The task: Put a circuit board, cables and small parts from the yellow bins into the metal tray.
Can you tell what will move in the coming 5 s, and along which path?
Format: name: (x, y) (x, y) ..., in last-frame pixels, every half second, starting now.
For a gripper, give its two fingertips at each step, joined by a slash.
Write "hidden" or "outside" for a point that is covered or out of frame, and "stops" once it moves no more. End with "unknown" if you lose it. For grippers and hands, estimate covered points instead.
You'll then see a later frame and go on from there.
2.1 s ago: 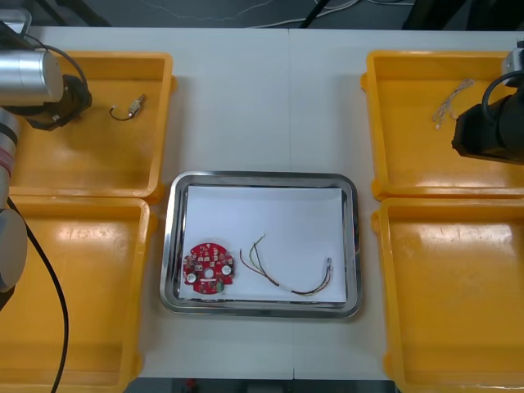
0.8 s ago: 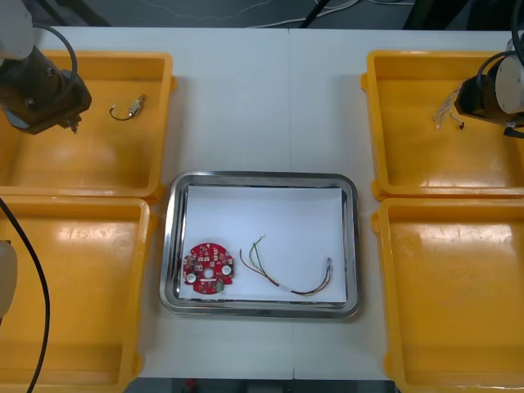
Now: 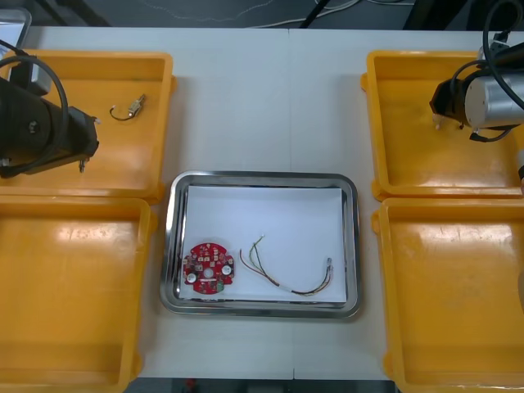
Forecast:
small metal gear motor with black wire: (84, 143) (93, 165) (125, 189) hidden hidden hidden hidden hidden hidden hidden hidden
twisted grey cable bundle: (450, 105) (450, 105) (450, 105) (454, 116) (457, 126) (456, 137) (449, 147) (441, 158) (439, 160) stops
robot's left gripper: (88, 153)/(80, 155) (96, 174)/(88, 175) (128, 197)/(121, 198) (158, 216)/(150, 216) (175, 218)/(168, 218) (184, 201)/(177, 201) (195, 207)/(188, 206) (198, 204)/(192, 204) (201, 204)/(194, 203) (207, 203)/(189, 202) (210, 204)/(185, 203)
robot's right gripper: (439, 102)/(462, 109) (435, 111)/(457, 118) (444, 113)/(444, 113) (443, 118)/(444, 118) (452, 128)/(452, 128) (445, 156)/(446, 156) (432, 154)/(453, 161) (431, 150)/(454, 158) (425, 145)/(446, 154) (423, 141)/(443, 150) (433, 146)/(433, 146)

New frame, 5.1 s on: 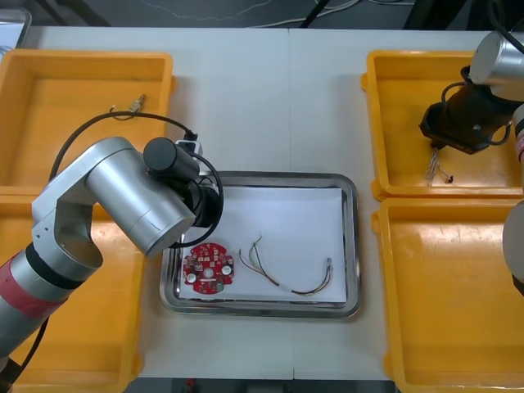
twisted grey cable bundle: (436, 157) (455, 136) (468, 121) (432, 138) (384, 158) (341, 190) (320, 206) hidden (304, 212) stops
robot's left gripper: (208, 209)/(182, 207) (203, 198)/(175, 198) (173, 157)/(144, 162) (133, 130)/(105, 129) (115, 109)/(89, 107) (118, 93)/(92, 91) (135, 98)/(111, 97) (140, 106)/(117, 105) (140, 108)/(117, 106) (144, 109)/(121, 107) (144, 105)/(121, 102)
robot's right gripper: (434, 146)/(435, 146) (453, 128)/(453, 128) (459, 116)/(460, 115) (424, 133)/(425, 133) (379, 154)/(379, 154) (343, 190)/(344, 190) (306, 214)/(306, 213) (292, 212)/(292, 212) (296, 220)/(297, 219) (303, 232)/(307, 207) (306, 213)/(312, 186)

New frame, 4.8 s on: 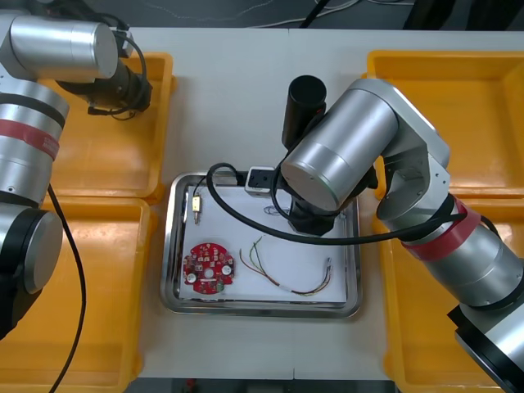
small metal gear motor with black wire: (132, 107) (132, 107) (132, 107) (131, 107) (127, 105) (120, 107) (100, 128) hidden hidden hidden hidden
robot's left gripper: (145, 104)/(121, 102) (143, 108)/(120, 106) (142, 109)/(128, 107) (138, 112)/(132, 111) (138, 117)/(131, 116) (129, 110)/(122, 109) (115, 133)/(108, 132) (136, 154)/(128, 153) (170, 188)/(162, 188) (188, 192)/(180, 191) (199, 189)/(192, 189)
robot's right gripper: (305, 222)/(310, 196) (314, 191)/(324, 165) (334, 159)/(357, 143) (374, 161)/(402, 156) (419, 167)/(448, 168) (460, 198)/(491, 203) (476, 232)/(508, 238) (479, 244)/(512, 249) (479, 251)/(511, 255) stops

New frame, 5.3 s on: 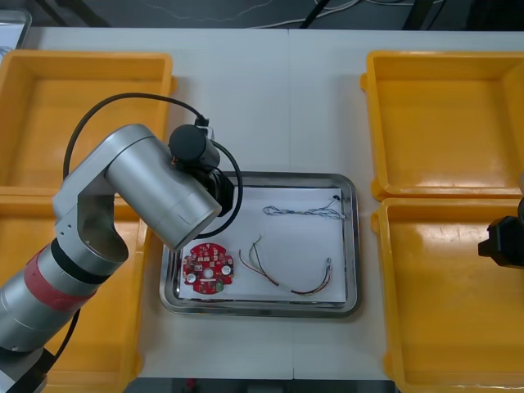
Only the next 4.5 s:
robot's left gripper: (208, 196)/(200, 195) (215, 215)/(208, 215) (224, 216)/(217, 215) (224, 211)/(217, 211) (229, 211)/(206, 210) (228, 223)/(200, 221) (186, 175)/(157, 180) (111, 175)/(82, 171) (59, 206)/(28, 204) (60, 201)/(28, 202)

